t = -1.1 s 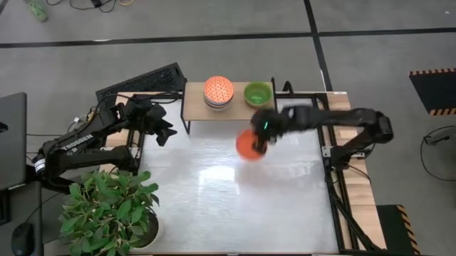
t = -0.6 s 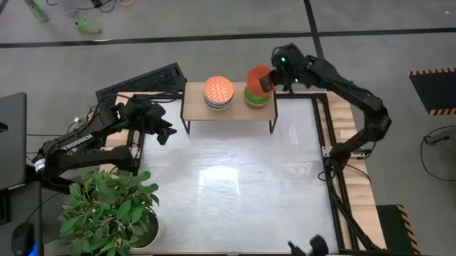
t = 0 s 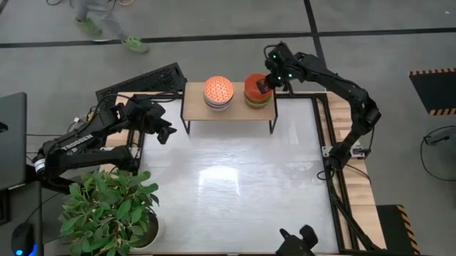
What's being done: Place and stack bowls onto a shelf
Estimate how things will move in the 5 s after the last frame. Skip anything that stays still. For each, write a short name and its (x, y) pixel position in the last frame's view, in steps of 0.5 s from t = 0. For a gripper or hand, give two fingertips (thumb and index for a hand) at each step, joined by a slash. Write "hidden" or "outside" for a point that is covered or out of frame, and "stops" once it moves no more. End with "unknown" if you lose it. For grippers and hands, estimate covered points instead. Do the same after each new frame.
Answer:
robot's left gripper: (172, 125)/(176, 130) (173, 125)/(177, 129) (172, 115)/(173, 120) (120, 97)/(123, 104) (125, 135)/(122, 142) (156, 133)/(155, 140) (174, 139)/(171, 145) (175, 145)/(172, 151) (177, 152)/(173, 159) (179, 149)/(178, 156) (179, 149)/(178, 156)
robot's right gripper: (264, 84)/(264, 84) (264, 85)/(268, 83) (284, 68)/(287, 63) (316, 107)/(316, 102) (297, 136)/(294, 131) (291, 158)/(289, 153) (292, 159)/(289, 154) (304, 140)/(302, 134) (296, 148)/(294, 143) (286, 155)/(285, 150) (286, 156)/(285, 151)

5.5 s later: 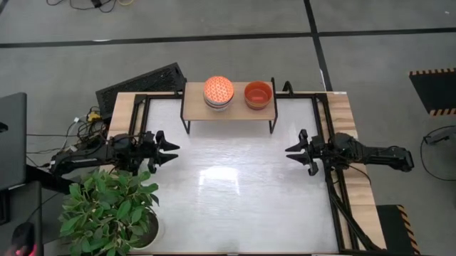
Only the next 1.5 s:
human hand: (12, 246)/(26, 246) (16, 231)/(33, 229) stops

